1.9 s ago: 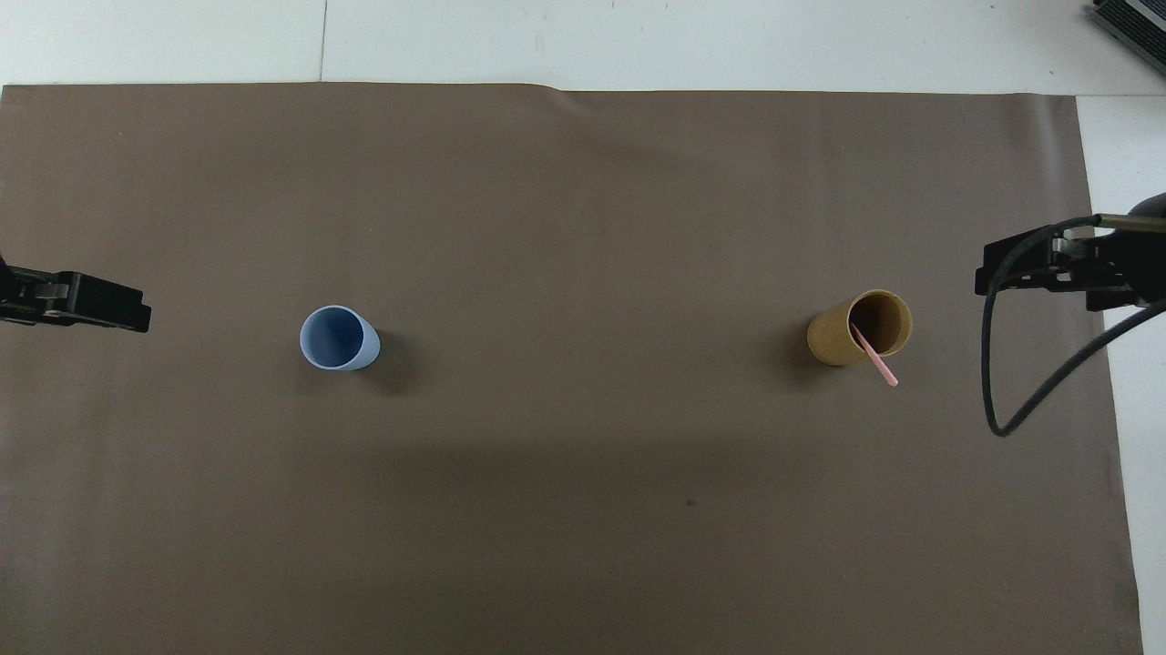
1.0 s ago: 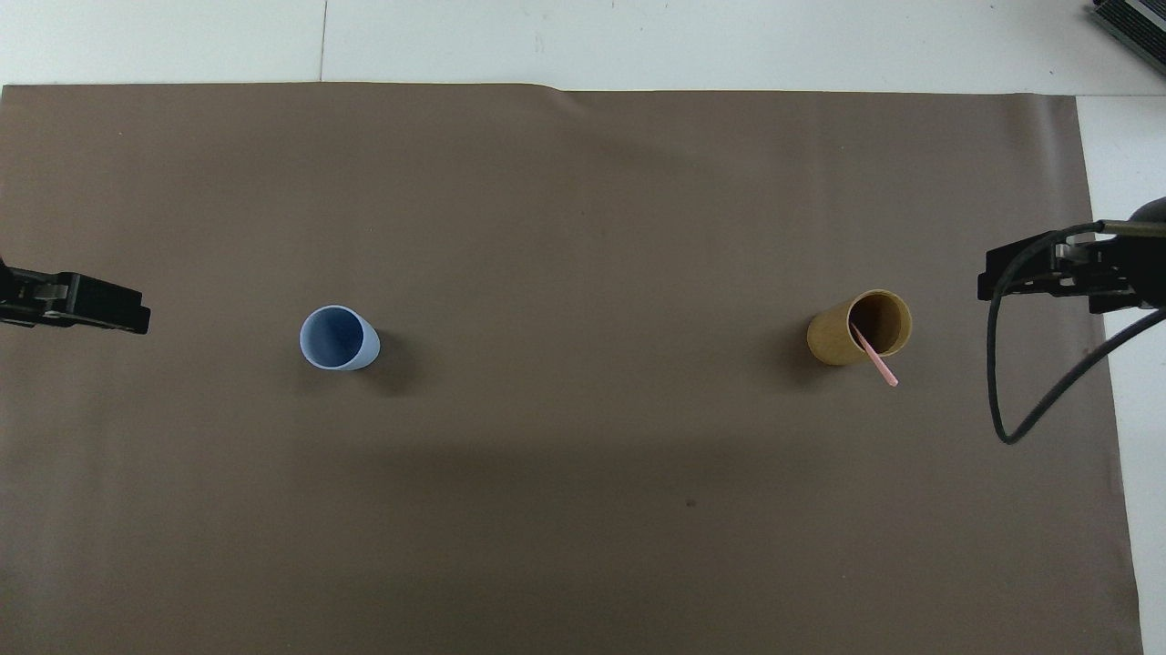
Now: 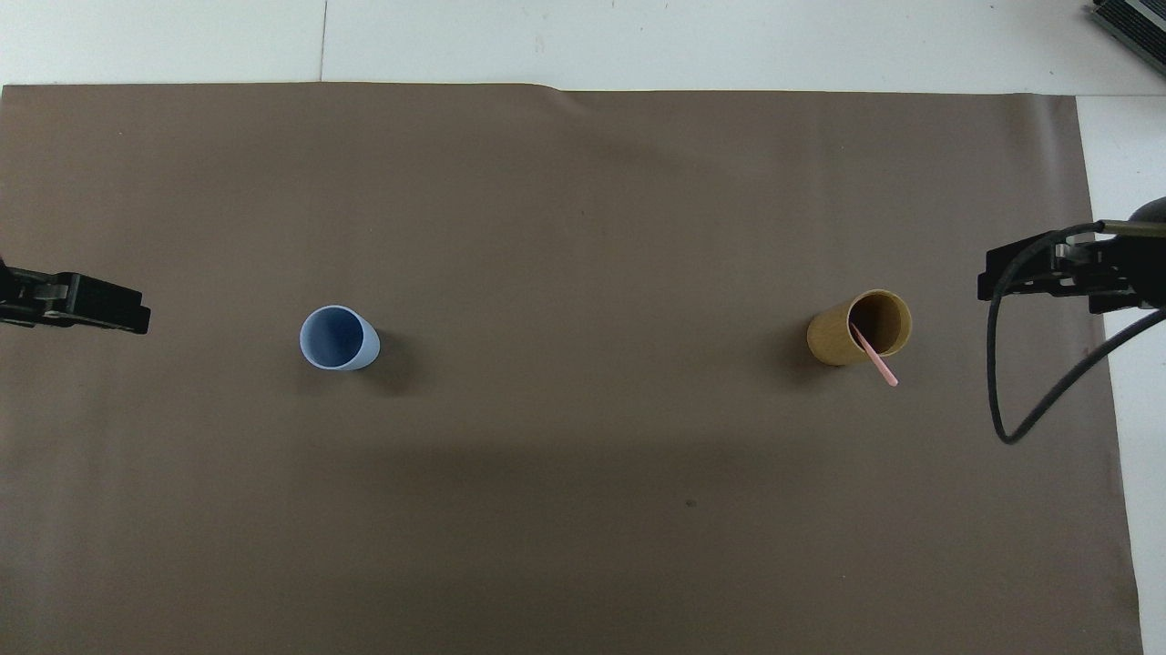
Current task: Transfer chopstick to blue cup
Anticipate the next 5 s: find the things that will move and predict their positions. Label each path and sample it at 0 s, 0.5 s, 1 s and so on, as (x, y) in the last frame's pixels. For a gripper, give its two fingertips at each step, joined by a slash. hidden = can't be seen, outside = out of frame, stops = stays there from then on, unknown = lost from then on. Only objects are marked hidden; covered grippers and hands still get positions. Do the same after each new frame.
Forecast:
robot's left gripper: (136, 319)/(30, 314) (136, 319)/(30, 314) (136, 319)/(30, 314) (136, 319)/(30, 314) (136, 319)/(30, 314) (142, 325)/(37, 320) (230, 299)/(144, 306) (325, 351)/(252, 356) (335, 346)/(266, 351) (317, 350)/(301, 351) (312, 335)/(308, 335)

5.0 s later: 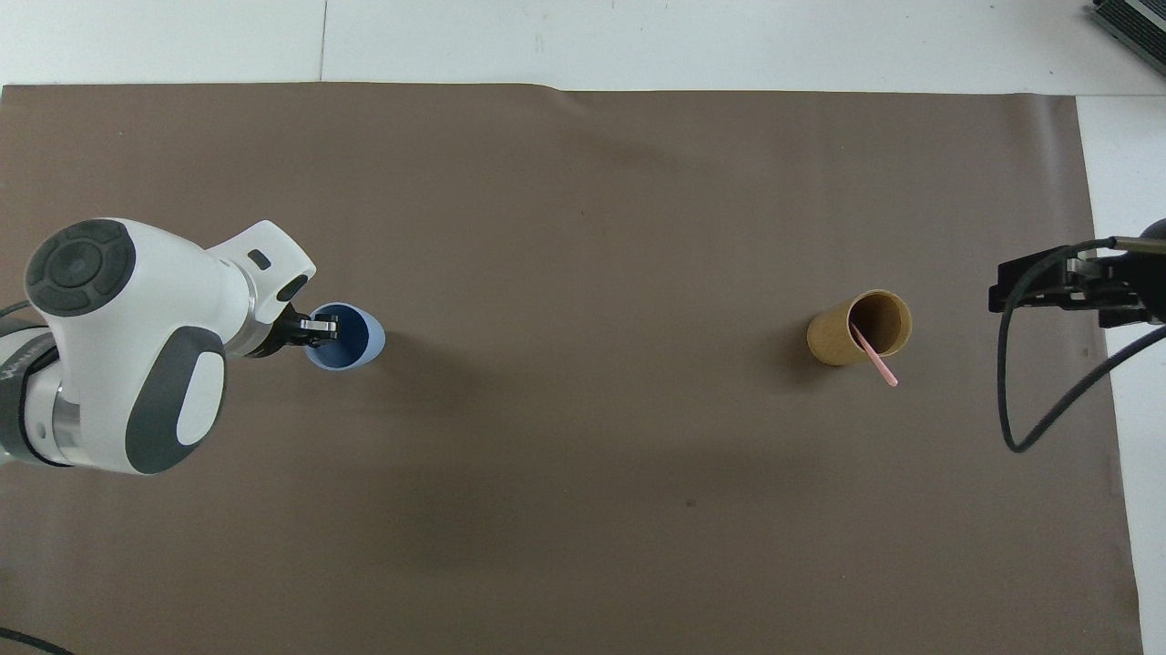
blue cup: (344, 337) (414, 317) (524, 337) (559, 340) (566, 339) (560, 334) stops
pink chopstick: (873, 351) (873, 351) (873, 351) (873, 351) (873, 351) (873, 351) (873, 351) (873, 351) (868, 343) (883, 337) (853, 338)
robot's left gripper: (312, 336)/(308, 336) (408, 316)/(404, 316) (502, 335)/(498, 335) (534, 338)/(530, 338) (532, 338)/(528, 338) (530, 336)/(520, 336) (531, 310)/(465, 315) (357, 288)/(273, 294) (198, 316)/(104, 314) (94, 351)/outside (107, 351)/(3, 342)
robot's right gripper: (1102, 313)/(999, 299) (1134, 315)/(1031, 296) (1142, 316)/(1039, 295) (1138, 311)/(1035, 291) (1137, 312)/(1034, 292) (1100, 326)/(1002, 308) (966, 341)/(884, 328) (905, 372)/(857, 365) (888, 367)/(881, 366) (946, 368)/(937, 367) (900, 385)/(893, 381)

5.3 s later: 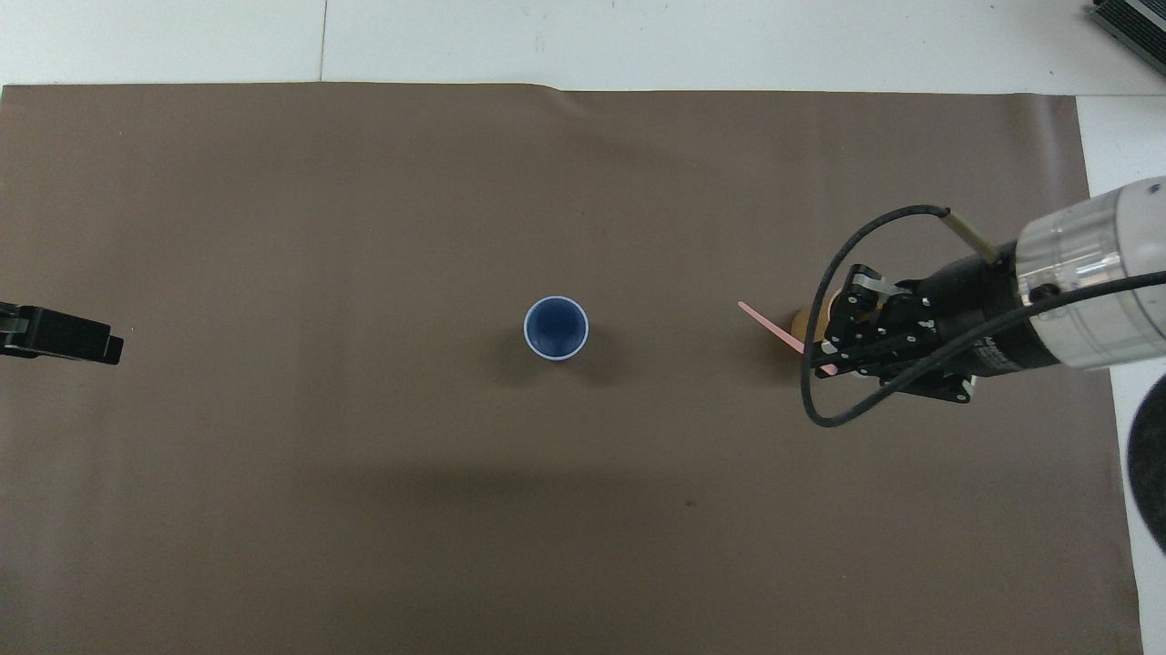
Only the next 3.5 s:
pink chopstick: (787, 338) (663, 339) (562, 346) (562, 348) (556, 354) (548, 362) stops
robot's right gripper: (799, 359)/(793, 354) (611, 367)/(605, 361) (570, 363)/(564, 358) (564, 360)/(559, 355) (587, 358)/(551, 320) (761, 296)/(691, 249) (1032, 291)/(935, 276) (1109, 307)/(995, 295)

